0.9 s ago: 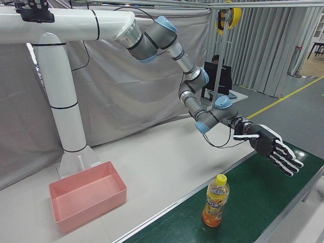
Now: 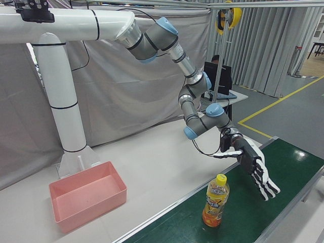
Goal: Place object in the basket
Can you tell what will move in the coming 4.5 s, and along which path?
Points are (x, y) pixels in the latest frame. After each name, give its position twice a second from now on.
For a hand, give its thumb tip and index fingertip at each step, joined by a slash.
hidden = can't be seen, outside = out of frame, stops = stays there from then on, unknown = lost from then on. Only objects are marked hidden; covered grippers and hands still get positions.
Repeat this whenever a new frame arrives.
orange drink bottle with yellow cap: (216, 201) (216, 201) (216, 201) (217, 198) (205, 193) (165, 189) (124, 185) (100, 182) (99, 180) (99, 178)
five-fingered robot hand: (214, 156)/(279, 191) (206, 167)/(269, 211) (197, 177)/(260, 230) (201, 188)/(238, 220) (197, 193)/(202, 198) (160, 184)/(158, 195) (123, 175)/(115, 191) (100, 169)/(88, 191) (96, 167)/(85, 196) (93, 165)/(81, 202)

